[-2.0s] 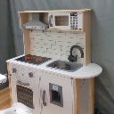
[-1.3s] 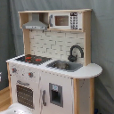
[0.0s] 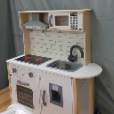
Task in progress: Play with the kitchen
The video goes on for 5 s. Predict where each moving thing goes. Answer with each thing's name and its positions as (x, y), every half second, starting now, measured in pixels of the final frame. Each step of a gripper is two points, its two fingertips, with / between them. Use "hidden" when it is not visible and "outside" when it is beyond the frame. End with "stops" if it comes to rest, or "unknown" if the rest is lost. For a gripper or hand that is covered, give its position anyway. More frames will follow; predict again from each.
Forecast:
white robot gripper: outside outside outside outside (0, 72)/(4, 83) (3, 73)/(7, 85) (4, 74)/(8, 87) (10, 78)/(13, 89) (15, 81)/(18, 92) (18, 82)/(19, 90) (20, 82)/(21, 88)

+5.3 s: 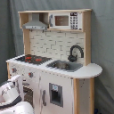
white toy oven door with window and grey handle: (25, 96) (24, 96) (24, 97) (22, 97) (19, 97) (17, 97) (15, 97) (13, 97) (12, 97) (13, 97) (13, 97)
white robot gripper: (22, 82)/(22, 86) (22, 83)/(22, 86) (22, 84)/(22, 86) (21, 85)/(21, 87) (17, 86)/(18, 88) (14, 87)/(15, 89) (13, 87)/(13, 89) (11, 87)/(11, 89) (9, 87)/(10, 89) (11, 84)/(11, 90) (9, 80)/(10, 91)

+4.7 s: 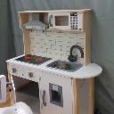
white robot gripper: (11, 83)/(11, 90) (8, 79)/(9, 91) (3, 79)/(4, 92) (2, 80)/(2, 93) (1, 82)/(0, 94) (1, 77)/(0, 89) (0, 69)/(1, 81) (0, 60)/(2, 73) (1, 55)/(4, 68) (2, 52)/(6, 64) (4, 48)/(7, 61)

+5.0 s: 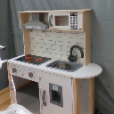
white robot gripper: (4, 48)/(7, 61) (4, 49)/(8, 60) (5, 50)/(8, 62) (7, 53)/(9, 63) (11, 56)/(11, 65) (13, 62)/(13, 71) (15, 67)/(14, 76) (15, 69)/(14, 77) (17, 71)/(17, 79) (21, 71)/(21, 79) (23, 72)/(23, 81)

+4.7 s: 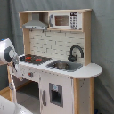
white robot gripper: (22, 72)/(22, 79) (24, 73)/(24, 81) (26, 74)/(26, 81) (29, 74)/(28, 81) (31, 74)/(29, 80) (32, 74)/(30, 80) (32, 74)/(30, 80) (32, 74)/(30, 80) (29, 74)/(27, 80) (26, 75)/(24, 81) (24, 76)/(23, 82)

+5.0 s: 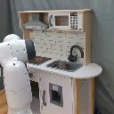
white robot gripper: (24, 76)/(23, 82) (24, 77)/(23, 84) (24, 78)/(23, 86) (24, 80)/(23, 88) (22, 81)/(22, 90) (18, 82)/(17, 91) (13, 83)/(13, 92) (10, 83)/(9, 93) (11, 81)/(8, 92) (12, 80)/(9, 89) (12, 80)/(8, 88)

